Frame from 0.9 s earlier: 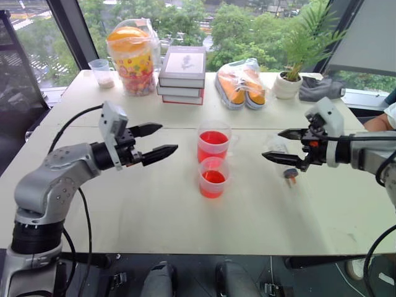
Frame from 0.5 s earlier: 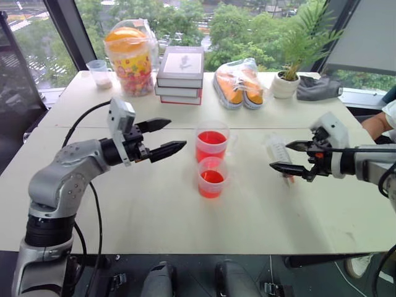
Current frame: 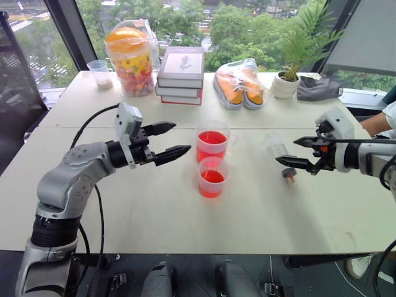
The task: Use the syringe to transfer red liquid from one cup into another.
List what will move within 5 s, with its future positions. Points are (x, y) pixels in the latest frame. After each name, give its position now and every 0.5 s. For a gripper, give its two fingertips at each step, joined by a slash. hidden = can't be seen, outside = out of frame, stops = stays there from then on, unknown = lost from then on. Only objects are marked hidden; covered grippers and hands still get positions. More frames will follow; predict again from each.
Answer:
clear plastic syringe: (281, 155) (282, 155) (281, 155) (279, 132) (242, 74) (216, 104) (211, 115) (208, 121) (208, 121) (209, 119) (210, 115)
left gripper: (191, 146)/(176, 124) (196, 146)/(181, 125) (198, 148)/(182, 127) (193, 145)/(177, 124) (183, 131)/(168, 110) (193, 118)/(178, 95) (208, 100)/(194, 81) (216, 95)/(209, 86) (217, 93)/(212, 87) (218, 89)/(214, 85) (216, 83)/(211, 78)
right gripper: (275, 159)/(293, 142) (270, 152)/(292, 141) (267, 152)/(287, 145) (265, 130)/(284, 123) (228, 67)/(247, 61) (205, 99)/(220, 93) (200, 110)/(215, 104) (196, 116)/(212, 110) stops

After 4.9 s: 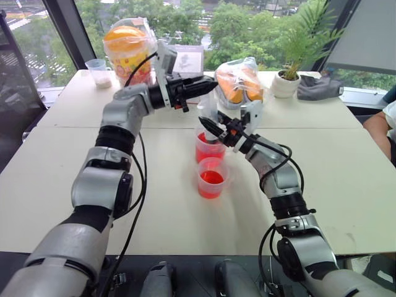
clear plastic syringe: (210, 117) (211, 108) (213, 100) (217, 82) (213, 105) (209, 128) (207, 132) (205, 133) (205, 136) (203, 135) (208, 128)
left gripper: (218, 83)/(215, 79) (206, 85)/(197, 76) (194, 87)/(179, 72) (188, 89)/(173, 73) (189, 87)/(175, 70) (191, 85)/(177, 67) (198, 79)/(188, 65) (210, 81)/(206, 74) (209, 88)/(207, 85) (208, 92)/(205, 88) (209, 100)/(203, 91)
right gripper: (199, 117)/(214, 110) (200, 110)/(216, 103) (201, 103)/(217, 96) (204, 86)/(223, 78) (200, 108)/(218, 100) (196, 131)/(213, 121) (194, 135)/(211, 125) (192, 136)/(209, 125) (192, 139)/(209, 128) (189, 135)/(206, 124) (193, 125)/(211, 114)

